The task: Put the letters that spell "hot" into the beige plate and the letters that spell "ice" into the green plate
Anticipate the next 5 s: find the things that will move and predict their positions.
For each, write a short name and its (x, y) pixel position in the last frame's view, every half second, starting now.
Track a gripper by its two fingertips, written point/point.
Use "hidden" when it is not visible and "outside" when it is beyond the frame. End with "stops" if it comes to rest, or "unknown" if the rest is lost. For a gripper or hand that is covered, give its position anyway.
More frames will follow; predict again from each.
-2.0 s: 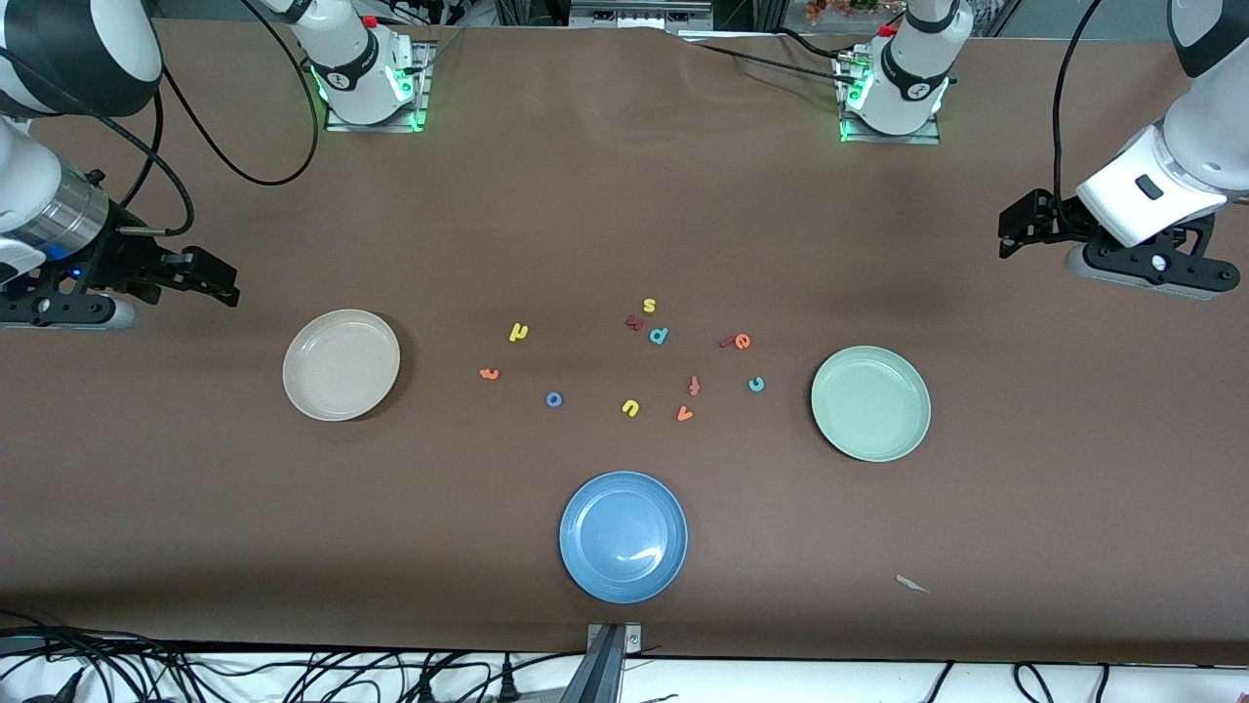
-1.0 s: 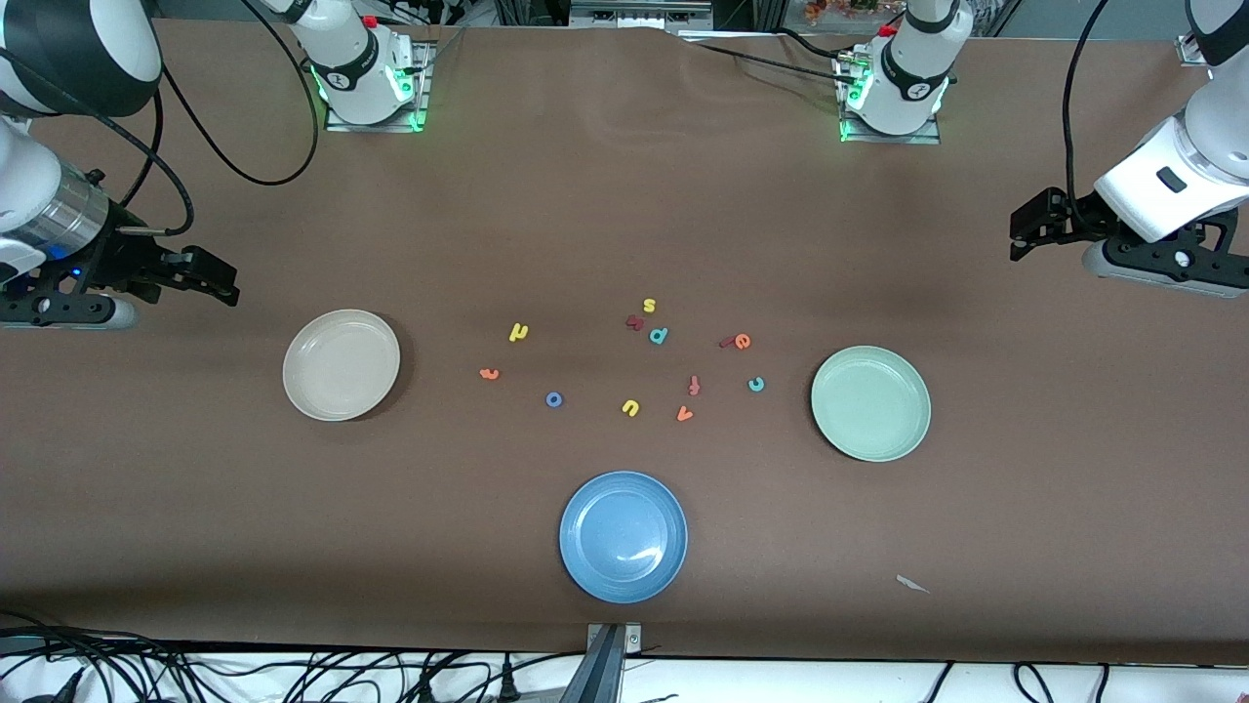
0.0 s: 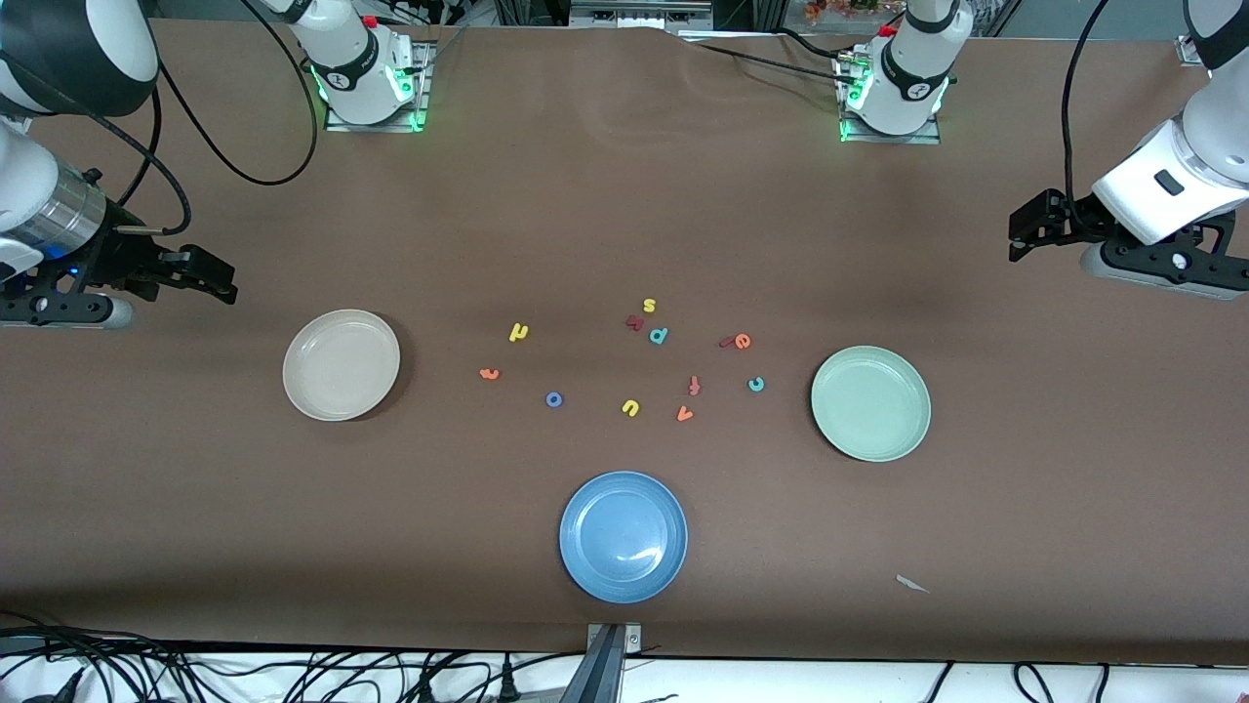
robot's left gripper: (1014, 252)/(1094, 267) (1014, 252)/(1094, 267) (1014, 252)/(1094, 267) (1016, 253)/(1095, 268) (1011, 257)/(1090, 272) (1010, 258)/(1089, 272) (995, 268)/(1070, 283) (994, 274)/(1069, 288) (992, 289)/(1066, 303) (1001, 295)/(1076, 309) (1014, 298)/(1090, 310)

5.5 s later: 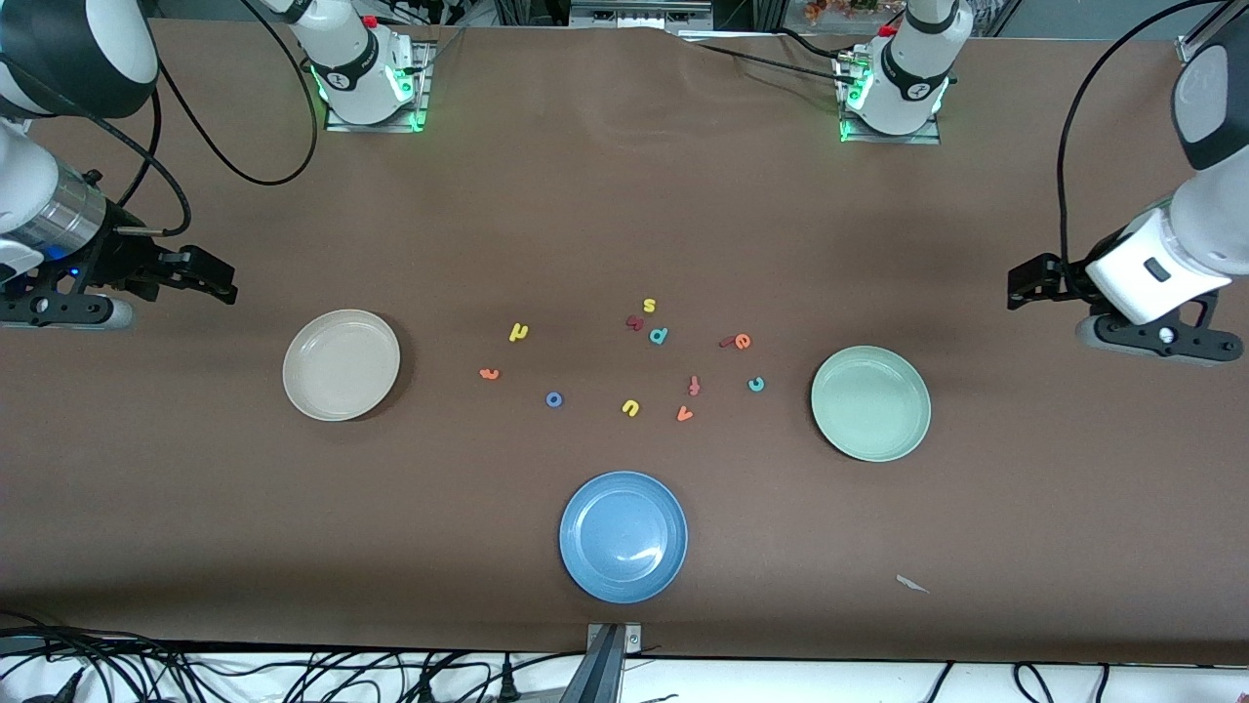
robot's left gripper: (1010, 299)/(1086, 312) (869, 296)/(934, 322) (774, 300)/(828, 334) (713, 314)/(751, 354) (708, 323)/(735, 361) (712, 325)/(733, 357) (714, 330)/(728, 351) (718, 336)/(723, 343) (719, 337)/(722, 342) (728, 331)/(731, 336) (821, 364)/(825, 368)
robot's right gripper: (161, 296)/(232, 298) (181, 313)/(248, 320) (225, 306)/(288, 320) (305, 296)/(364, 314) (382, 292)/(432, 313) (444, 288)/(488, 310) (479, 299)/(523, 319) (494, 314)/(538, 331) (495, 323)/(536, 339) (502, 323)/(536, 336) (511, 328)/(530, 335)

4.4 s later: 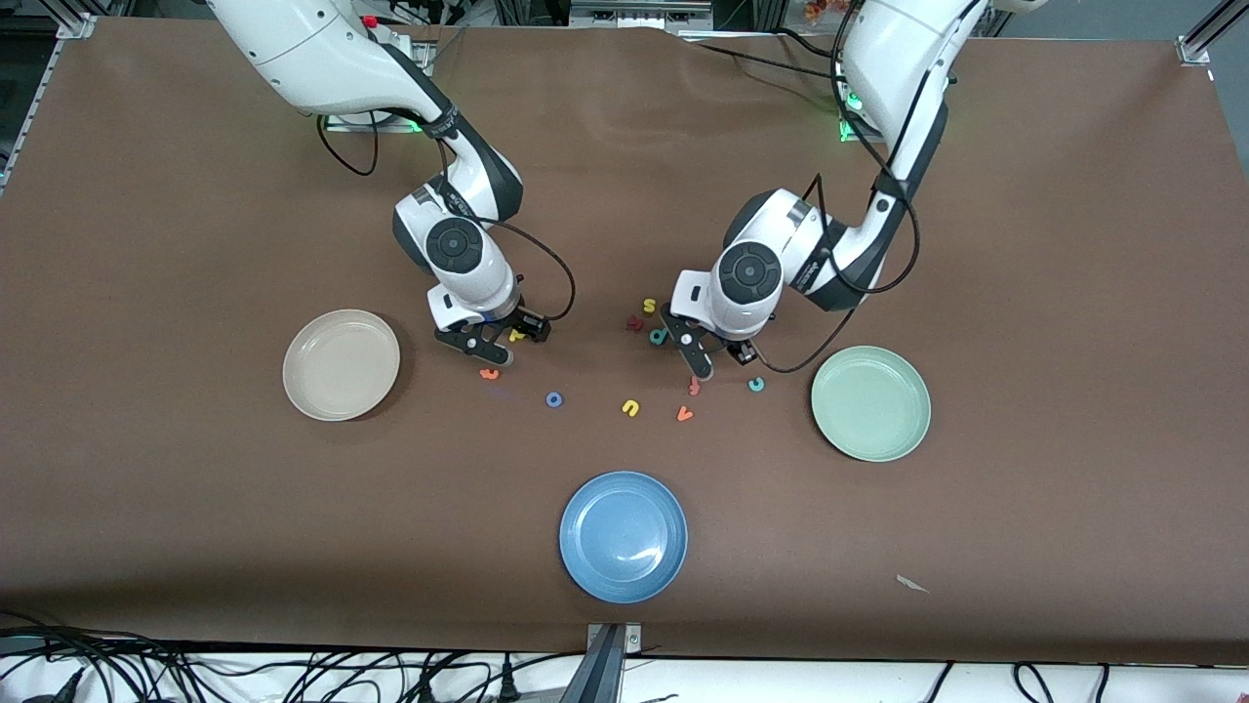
yellow letter h: (519, 332) (518, 333) (517, 334) (515, 334) hidden hidden hidden hidden hidden hidden (353, 367)
robot's left gripper: (722, 334)/(724, 338) (796, 355)/(800, 359) (866, 383)/(870, 387) (858, 390)/(873, 407) (827, 379)/(862, 423) (759, 359)/(790, 402) (754, 369)/(783, 410) (746, 369)/(770, 404) (750, 383)/(764, 404) (757, 386)/(764, 396) (812, 395)/(820, 404)
robot's right gripper: (501, 323)/(536, 337) (510, 327)/(531, 335) (512, 329)/(528, 335) (513, 333)/(526, 337) (479, 350)/(492, 354) (406, 358)/(421, 359) (342, 365)/(357, 363) (334, 365)/(373, 359) (373, 360)/(424, 354) (423, 356)/(473, 345) (437, 367)/(482, 344)

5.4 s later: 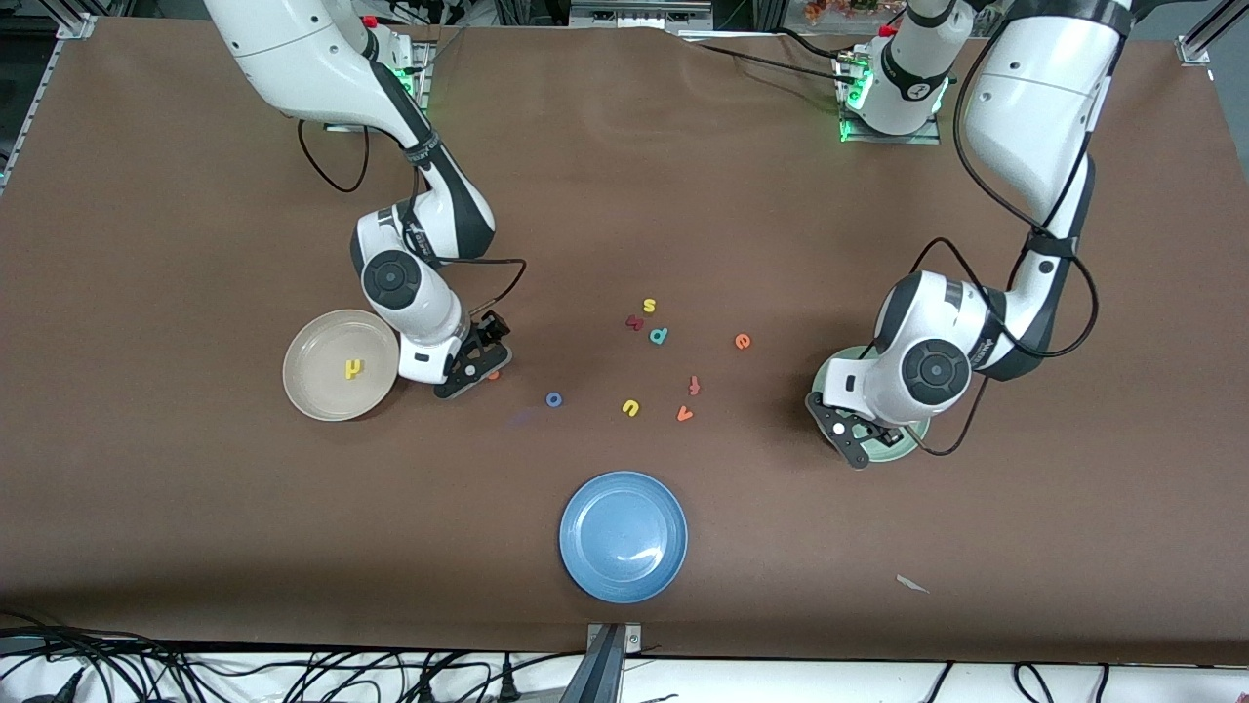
orange letter e: (742, 340) (742, 340) hidden hidden (742, 340) (742, 343) hidden hidden hidden hidden (843, 387)
robot's left gripper: (850, 406)/(858, 418) (834, 393)/(855, 423) (784, 340)/(817, 384) (739, 322)/(772, 361) (727, 321)/(753, 349) (734, 332)/(755, 355) (751, 340)/(761, 351) (834, 366)/(846, 377) (848, 385)/(859, 395) (838, 376)/(860, 396) (868, 354)/(914, 390)
robot's right gripper: (454, 373)/(497, 346) (462, 380)/(498, 353) (470, 381)/(497, 361) (472, 384)/(498, 364) (477, 385)/(499, 368) (483, 383)/(496, 373) (486, 380)/(495, 374) (480, 387)/(489, 380) (426, 389)/(435, 382) (354, 359)/(364, 353) (355, 353)/(391, 336)

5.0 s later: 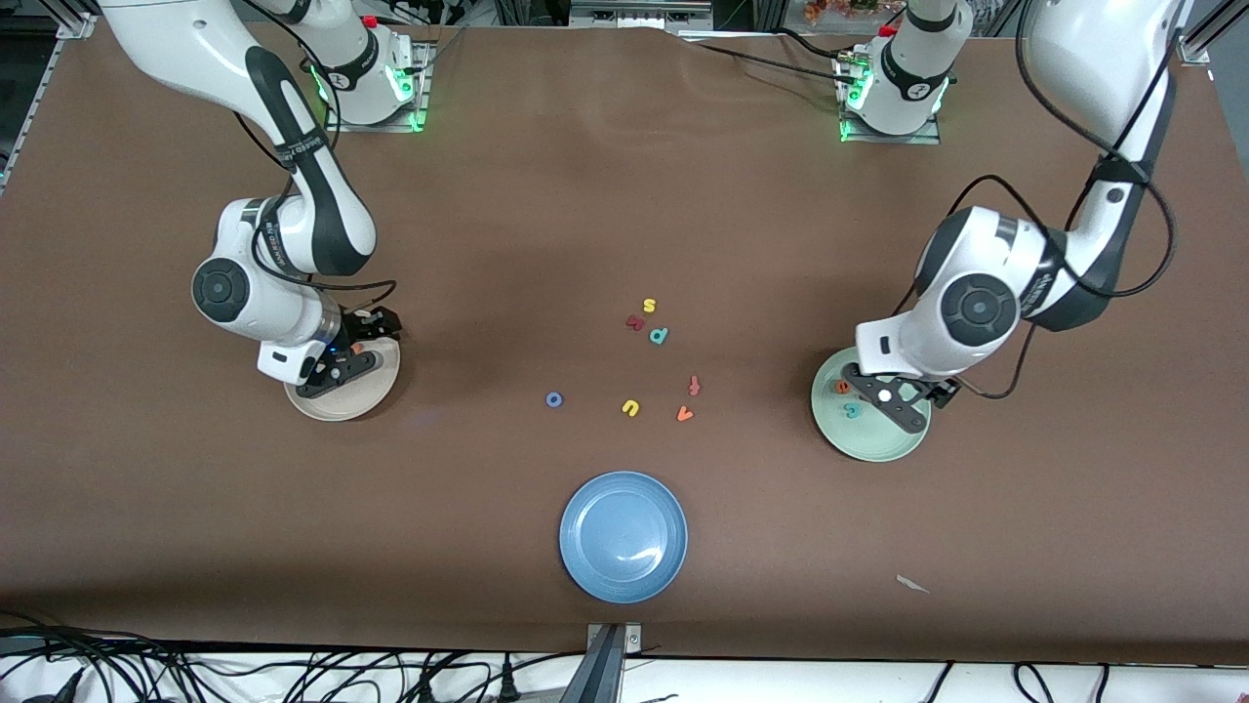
robot's left gripper: (871, 354)/(917, 390) (910, 361)/(965, 394) (973, 304)/(1043, 337) (1027, 280)/(1107, 308) (1071, 257)/(1162, 274) (1076, 243)/(1162, 258) (1081, 244)/(1167, 259) (1092, 243)/(1182, 257) (1080, 237)/(1168, 253) stops
robot's right gripper: (356, 354)/(393, 336) (415, 356)/(465, 348) (489, 367)/(540, 370) (511, 378)/(560, 385) (521, 386)/(570, 392) (527, 391)/(569, 396) (534, 394)/(565, 398) (538, 396)/(559, 399) (540, 397)/(555, 399) (541, 399)/(556, 401) (513, 398)/(529, 399)

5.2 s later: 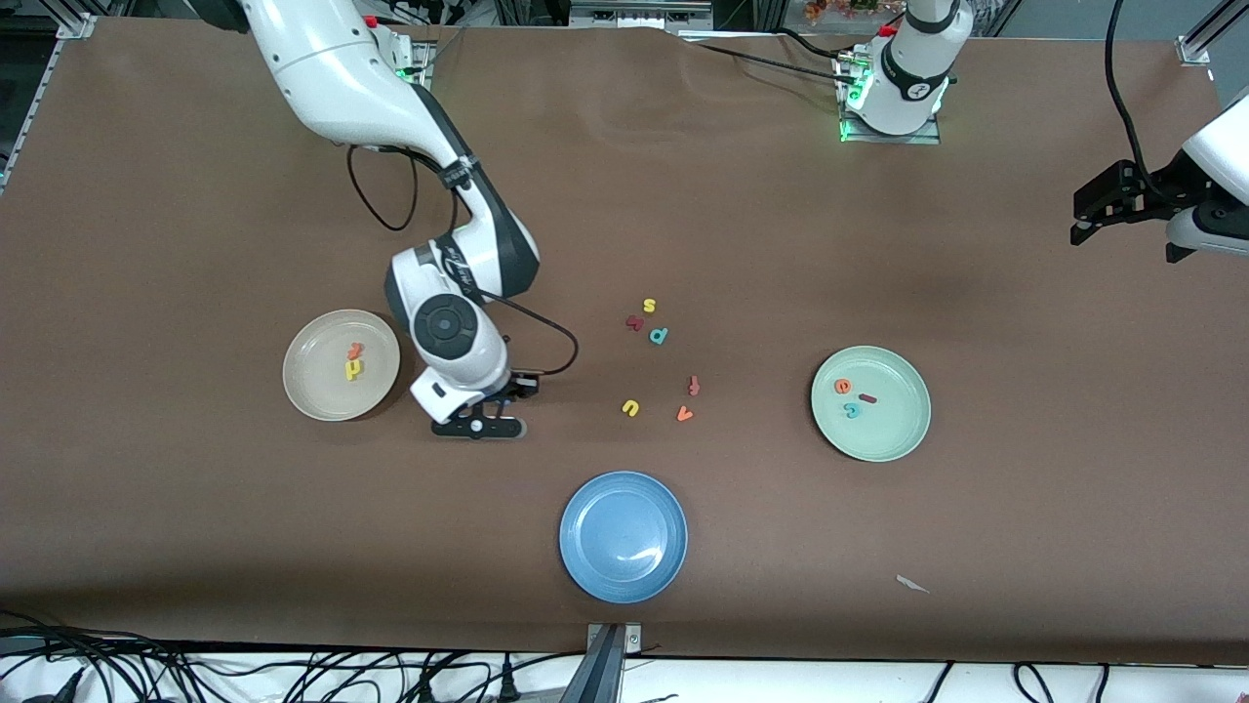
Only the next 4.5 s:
robot's left gripper: (1076, 236)/(1164, 251) (1076, 236)/(1164, 251) (1073, 230)/(1161, 246) (1075, 229)/(1163, 245) (1081, 229)/(1169, 244) (1093, 229)/(1181, 242) (1088, 218)/(1175, 232) (1093, 212)/(1181, 226) (1081, 208)/(1168, 224) (1076, 209)/(1163, 225)
robot's right gripper: (494, 395)/(510, 396) (407, 364)/(423, 362) (330, 346)/(346, 342) (318, 353)/(355, 343) (336, 349)/(391, 340) (349, 339)/(406, 338) (288, 335)/(345, 336) (175, 271)/(244, 274) (133, 253)/(207, 257) (130, 257)/(204, 261)

